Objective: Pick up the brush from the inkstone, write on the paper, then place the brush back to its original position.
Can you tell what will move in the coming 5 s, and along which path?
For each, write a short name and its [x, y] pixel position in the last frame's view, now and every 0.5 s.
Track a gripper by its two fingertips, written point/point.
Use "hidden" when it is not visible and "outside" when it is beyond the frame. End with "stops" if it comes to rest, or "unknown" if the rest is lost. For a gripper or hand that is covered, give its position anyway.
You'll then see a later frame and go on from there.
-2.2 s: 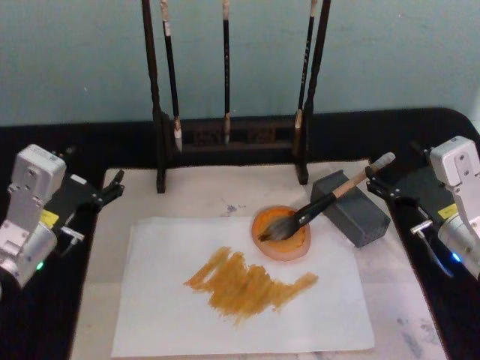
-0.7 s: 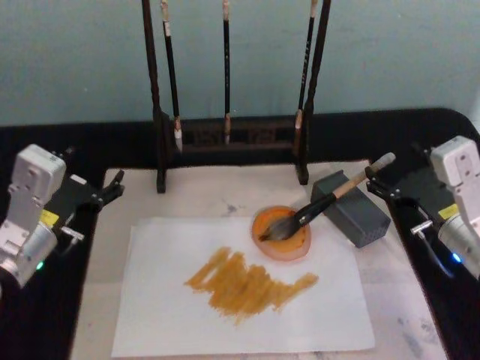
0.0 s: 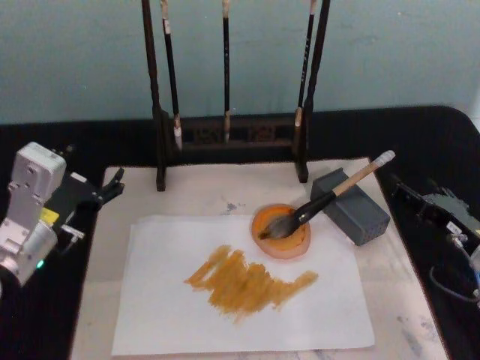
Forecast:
large calligraphy brush: [324, 201] [324, 201] [324, 201] [324, 201] [324, 201] [324, 201] [324, 200] [326, 197] [326, 189] [319, 164] [302, 149]
robot's right gripper: [391, 178]/[426, 182] [393, 167]/[413, 186] [369, 157]/[385, 178] [361, 152]/[376, 173] [361, 149]/[376, 171] [364, 153]/[373, 166] [368, 159]/[371, 163] [368, 159]/[371, 163] [372, 145]/[375, 150] [357, 106]/[360, 108] [307, 93]/[313, 90]

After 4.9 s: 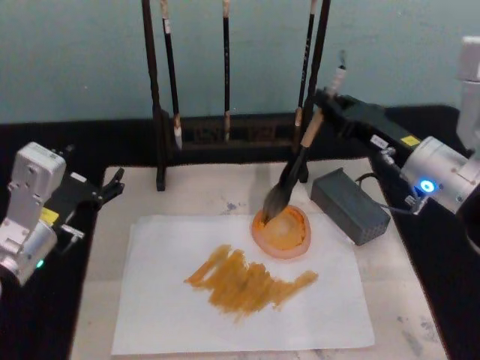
large calligraphy brush: [303, 148] [297, 150] [291, 151] [275, 159] [245, 178] [228, 205] [229, 226] [240, 217] [231, 214] [219, 221] [213, 230]
robot's right gripper: [317, 91]/[323, 89] [289, 98]/[296, 92] [290, 96]/[297, 91] [265, 112]/[271, 105] [222, 124]/[228, 115] [205, 169]/[210, 159] [212, 183]/[218, 174] [226, 174]/[232, 165] [220, 171]/[225, 162] [192, 183]/[197, 173] [194, 196]/[198, 186]

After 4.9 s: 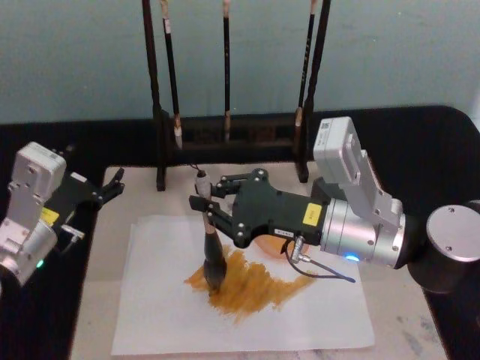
large calligraphy brush: [210, 232] [226, 220] [232, 213] [219, 211] [226, 204] [267, 165] [310, 142] [324, 157] [329, 172] stops
robot's right gripper: [191, 197]/[195, 187] [211, 180]/[216, 171] [215, 173]/[220, 163] [201, 169]/[206, 159] [205, 164]/[210, 154] [276, 105]/[283, 99] [326, 81]/[333, 78] [359, 98]/[365, 99] [369, 123]/[375, 127] stops

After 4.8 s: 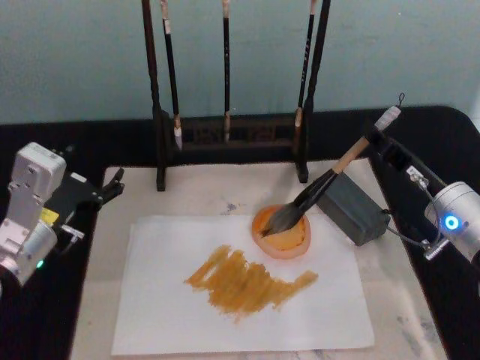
large calligraphy brush: [329, 175] [334, 173] [334, 190] [330, 196] [324, 191] [321, 190] [321, 193] stops
robot's right gripper: [369, 124]/[374, 127] [379, 124]/[383, 128] [380, 146]/[383, 151] [373, 151]/[376, 156] [365, 144]/[368, 149] [362, 147]/[365, 152] [364, 153]/[367, 158] [364, 155]/[366, 161] [362, 152]/[367, 162] [358, 145]/[370, 168] [357, 142]/[372, 171]

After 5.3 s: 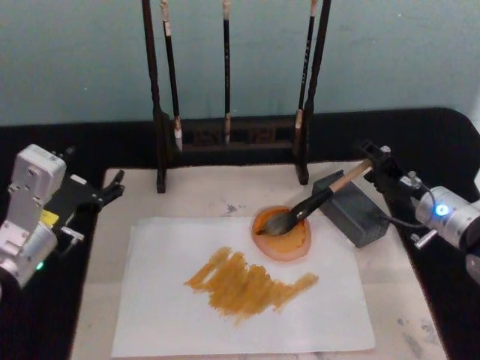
robot's right gripper: [359, 142]/[373, 172] [383, 145]/[399, 176] [365, 157]/[404, 159] [333, 201]/[377, 181] [339, 199]/[382, 180] stops

